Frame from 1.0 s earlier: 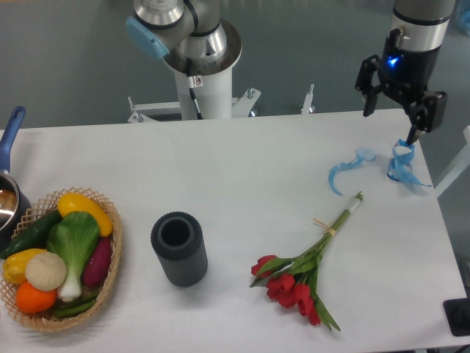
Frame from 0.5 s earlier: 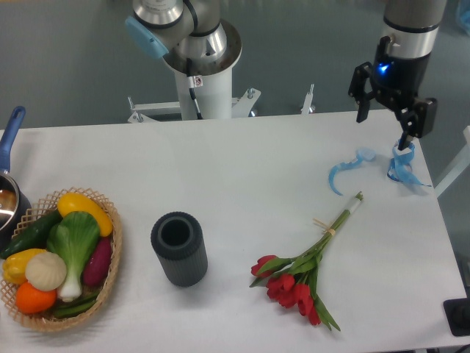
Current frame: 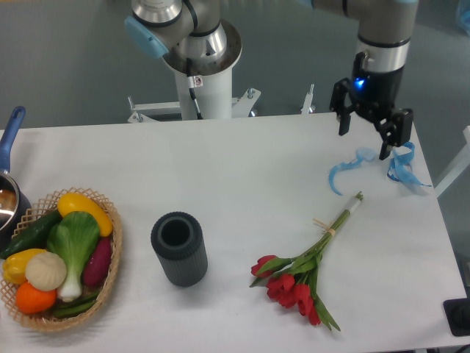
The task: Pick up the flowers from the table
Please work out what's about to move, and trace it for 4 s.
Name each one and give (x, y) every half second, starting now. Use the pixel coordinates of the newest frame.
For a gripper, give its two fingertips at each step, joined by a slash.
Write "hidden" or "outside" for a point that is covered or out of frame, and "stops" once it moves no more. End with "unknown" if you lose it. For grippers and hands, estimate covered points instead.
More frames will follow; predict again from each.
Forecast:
bouquet of red tulips: (305, 265) (305, 265) (305, 265) (305, 265) (305, 265) (305, 265) (303, 265) (315, 269) (301, 276)
gripper: (382, 155)/(345, 133) (351, 192)/(316, 167) (329, 230)/(294, 206) (323, 252)/(288, 230) (321, 262)/(288, 240) (322, 270)/(288, 248) (311, 271)/(292, 258) (321, 271)/(309, 264) (323, 267)/(309, 260)

